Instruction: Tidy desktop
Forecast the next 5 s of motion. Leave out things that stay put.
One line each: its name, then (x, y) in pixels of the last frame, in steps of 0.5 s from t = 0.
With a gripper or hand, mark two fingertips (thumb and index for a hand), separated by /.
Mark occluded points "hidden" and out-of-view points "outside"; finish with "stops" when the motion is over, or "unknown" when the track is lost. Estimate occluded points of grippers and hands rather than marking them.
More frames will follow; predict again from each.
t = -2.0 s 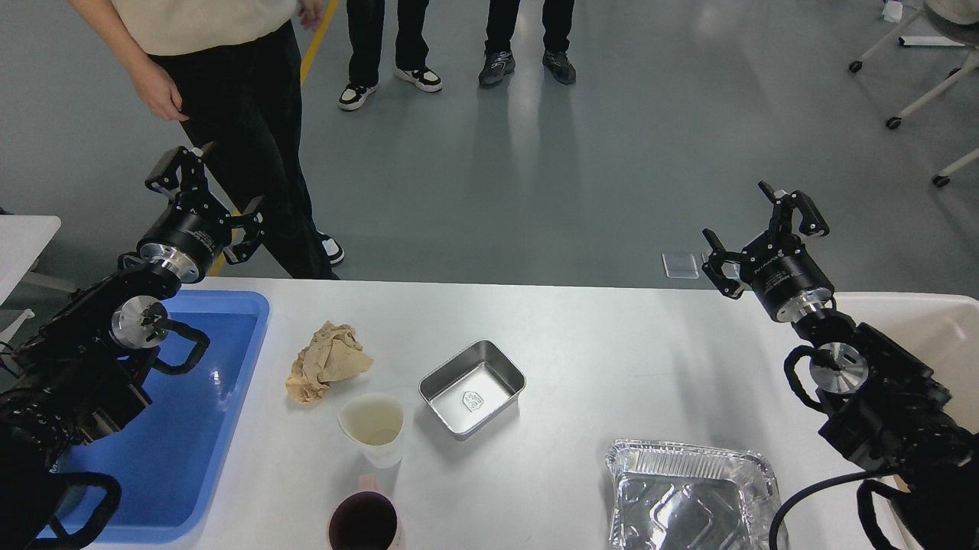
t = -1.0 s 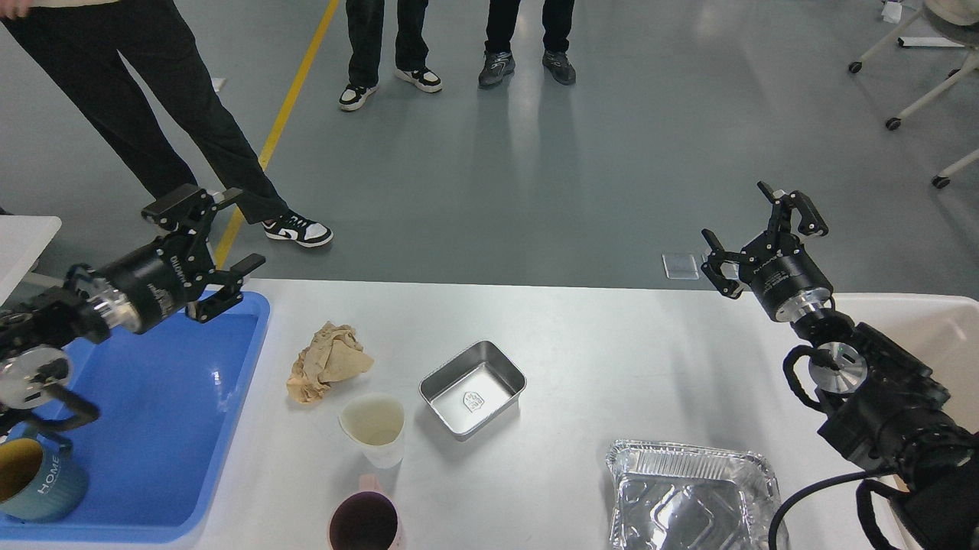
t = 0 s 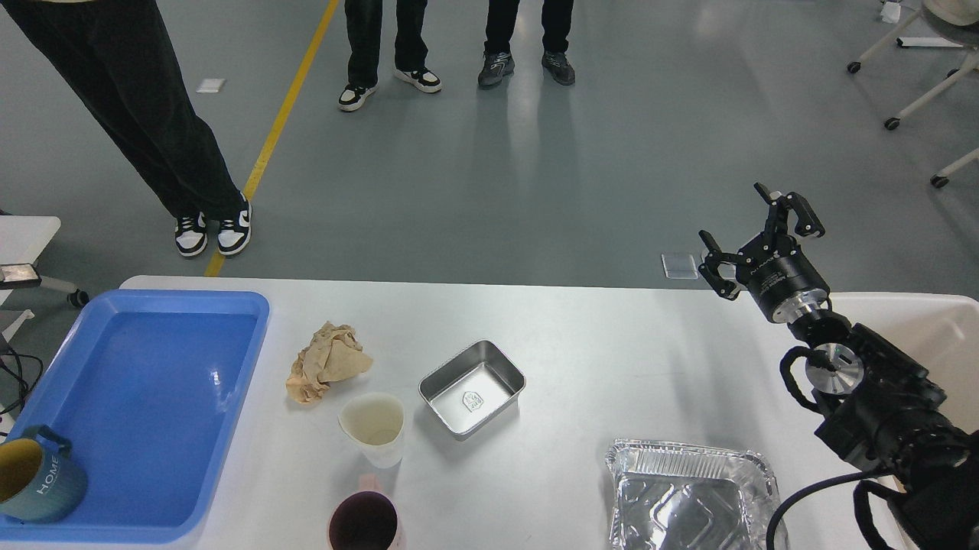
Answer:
pink mug: (366, 521) (366, 521) (366, 521) (366, 521) (363, 521) (355, 517) (343, 479) (294, 347) (244, 214) (137, 343) (117, 444)
white paper cup: (373, 429) (373, 429) (373, 429) (373, 429) (373, 429) (373, 429) (375, 426) (385, 409) (395, 393) stops
human hand on the right: outside outside outside outside outside (111, 14)/(122, 24) (94, 18)/(107, 23) (71, 21)/(84, 31) (47, 24)/(61, 39) stops
robot's left gripper: (43, 276)/(12, 338) (201, 399)/(147, 424) (305, 483)/(249, 482) (341, 504)/(293, 499) (336, 512)/(301, 506) (332, 512)/(332, 512) (328, 469)/(327, 469) (251, 178)/(249, 178) (224, 180)/(223, 180) (87, 329)/(87, 329) (90, 449)/(89, 449)

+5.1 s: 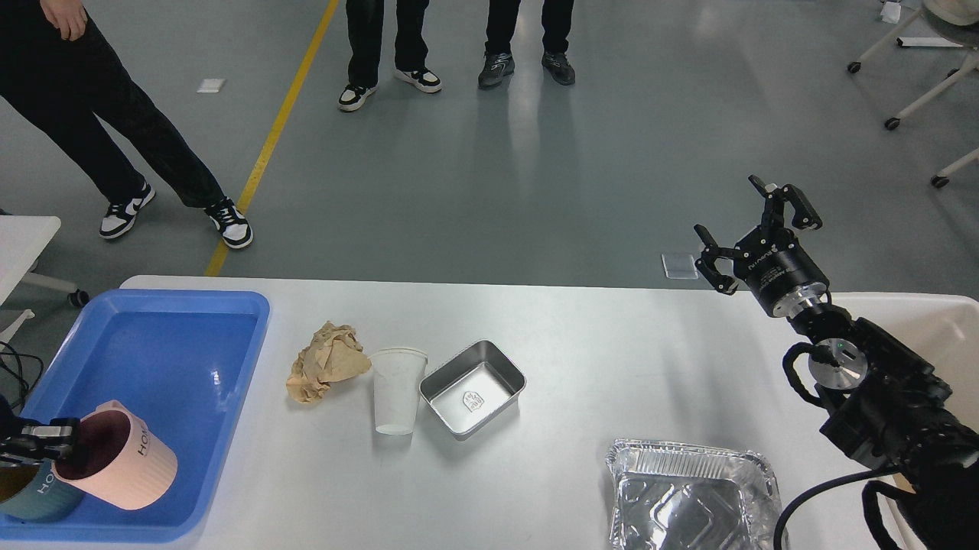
human hand on the left: outside outside (22, 53)/(24, 66) (48, 56)/(52, 71) (5, 70)/(9, 84) outside outside outside outside outside outside
human hand on the right: (52, 24)/(66, 40) (87, 24)/(98, 37) (154, 35)/(163, 48) (170, 45)/(176, 57) (142, 57)/(150, 70) (86, 57)/(95, 70) (102, 51)/(111, 65) (119, 49)/(128, 61) stops
robot's left gripper: (84, 451)/(84, 451) (60, 460)/(58, 460) (76, 459)/(58, 462) (116, 444)/(48, 456) (79, 214)/(14, 234) outside/(13, 27) (294, 186)/(255, 217) (351, 310)/(307, 326) (144, 328)/(86, 337) (90, 326)/(30, 339) (199, 278)/(141, 297)

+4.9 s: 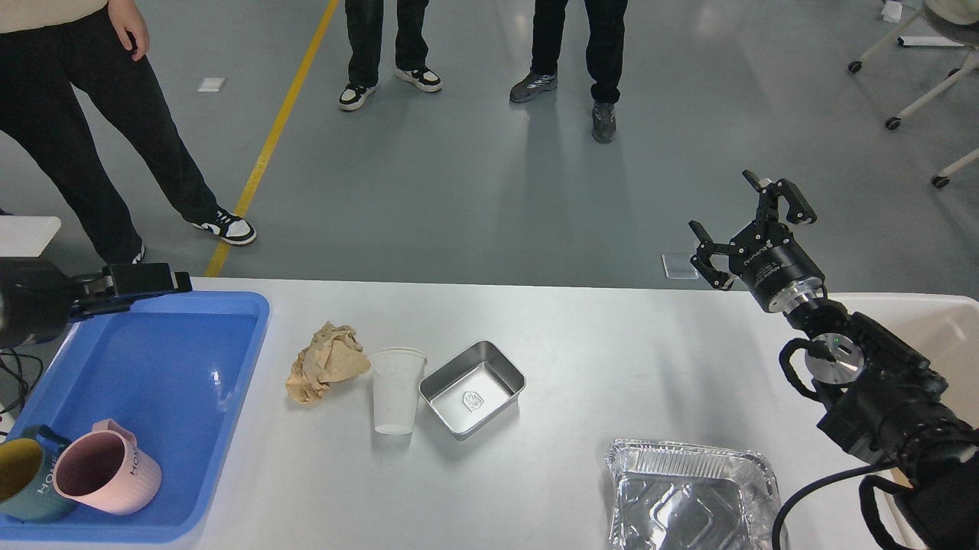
small steel tray: (471, 388) (471, 388) (471, 388) (471, 388) (471, 388) (471, 388) (472, 389) (478, 392) (499, 362) (475, 207) (402, 161)
human hand on the right: (127, 47)/(135, 60) (127, 49)/(135, 61) (127, 49)/(135, 61) (127, 49)/(135, 61) (127, 49)/(135, 61) (130, 47)/(136, 60) (129, 47)/(137, 59) (133, 45)/(139, 57) (148, 38)/(154, 51) outside outside
robot's left gripper: (176, 280)/(116, 297) (308, 298)/(254, 311) (413, 314)/(361, 319) (488, 329)/(437, 313) (470, 345)/(423, 324) (461, 360)/(421, 338) (463, 376)/(428, 356) (448, 377)/(440, 372) (455, 362)/(455, 362) (441, 193)/(441, 193) (351, 151)/(350, 151)
robot's right gripper: (739, 168)/(691, 214) (738, 173)/(690, 219) (727, 176)/(681, 222) stops

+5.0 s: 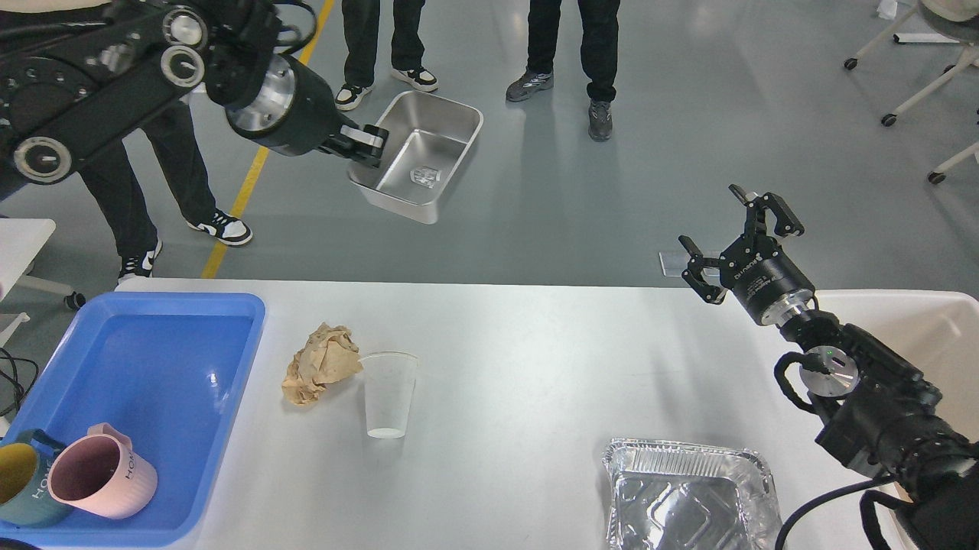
small steel tray: (416, 156) (77, 280) (108, 304) (144, 324) (157, 340) (164, 348) stops
human hand on the left: outside outside (21, 15)/(21, 29) (28, 23)/(29, 39) (31, 30)/(30, 47) (55, 26)/(52, 43) outside outside outside outside outside
robot's left gripper: (363, 151)/(362, 151) (50, 288)/(50, 288) (67, 327)/(65, 327) (126, 345)/(120, 346) (148, 355)/(96, 374) (129, 204)/(78, 235) (273, 92)/(242, 135) (316, 135)/(335, 194) (335, 203)/(370, 253) (347, 215)/(381, 265) (375, 220)/(410, 269)
robot's right gripper: (725, 183)/(680, 229) (718, 183)/(673, 229) (718, 192)/(673, 238) (717, 198)/(673, 244) (718, 200)/(674, 246) (717, 189)/(672, 236) (719, 189)/(674, 236) (724, 193)/(679, 239) (745, 191)/(700, 237) (744, 200)/(710, 251) (900, 356)/(948, 397)

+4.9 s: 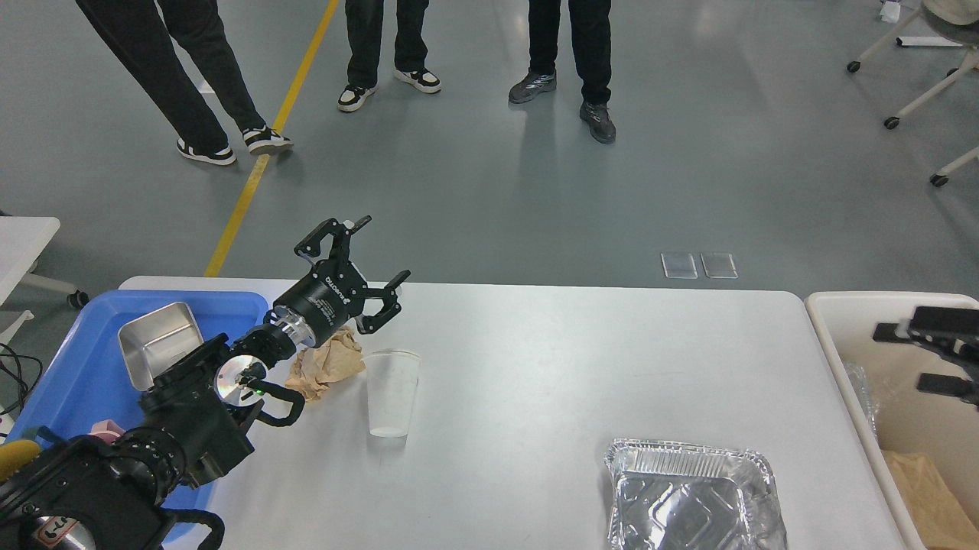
aluminium foil tray: (695, 503) (695, 503) (695, 503) (695, 503) (700, 505) (706, 504) (691, 390) (653, 340) (584, 314) (540, 287) (534, 268)
robot's left gripper: (373, 220)/(407, 269) (373, 232)/(408, 280) (366, 247)/(399, 295) (363, 256)/(394, 304) (357, 265)/(388, 312) (351, 266)/(382, 313) (346, 264)/(378, 311) (297, 248)/(330, 295) (275, 249)/(309, 297) (276, 252)/(310, 299) (270, 244)/(306, 291)
robot's right gripper: (854, 319)/(888, 364) (973, 407)/outside (800, 485)/(854, 497) (756, 495)/(808, 504) (756, 512)/(775, 515) (763, 512)/(763, 512) (741, 398)/(741, 398) (674, 313)/(674, 313) (607, 301)/(607, 301) (595, 289)/(595, 289) (582, 279)/(582, 279)

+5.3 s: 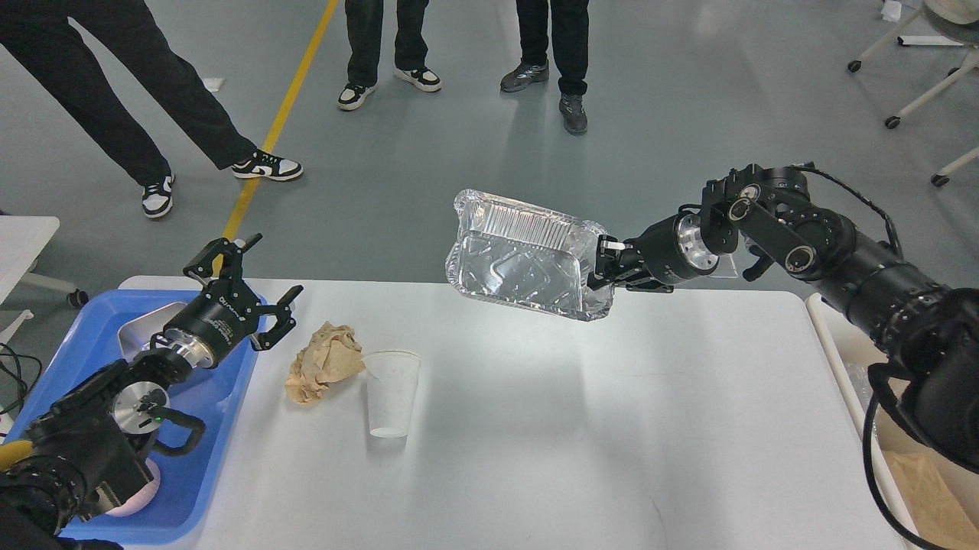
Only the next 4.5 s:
white paper cup: (392, 393) (392, 393) (392, 393) (392, 393) (392, 393) (393, 393) (396, 393) (398, 392) (373, 345) (301, 189)
aluminium foil tray: (531, 255) (527, 257) (523, 258) (517, 259) (510, 264) (510, 266) (514, 266) (519, 268) stops
robot's left gripper: (265, 238)/(302, 285) (201, 198)/(211, 258) (95, 251)/(60, 305) (104, 261)/(60, 306) (307, 323)/(261, 349) (380, 359)/(331, 371) (420, 378)/(371, 380) (424, 391)/(390, 390) (405, 373)/(398, 373) (312, 221)/(303, 221)
robot's right gripper: (585, 280)/(585, 280) (580, 283)/(580, 283) (581, 283)/(581, 283) (574, 283)/(574, 283) (562, 286)/(562, 286) (564, 288)/(564, 288) (570, 288)/(570, 288) stops

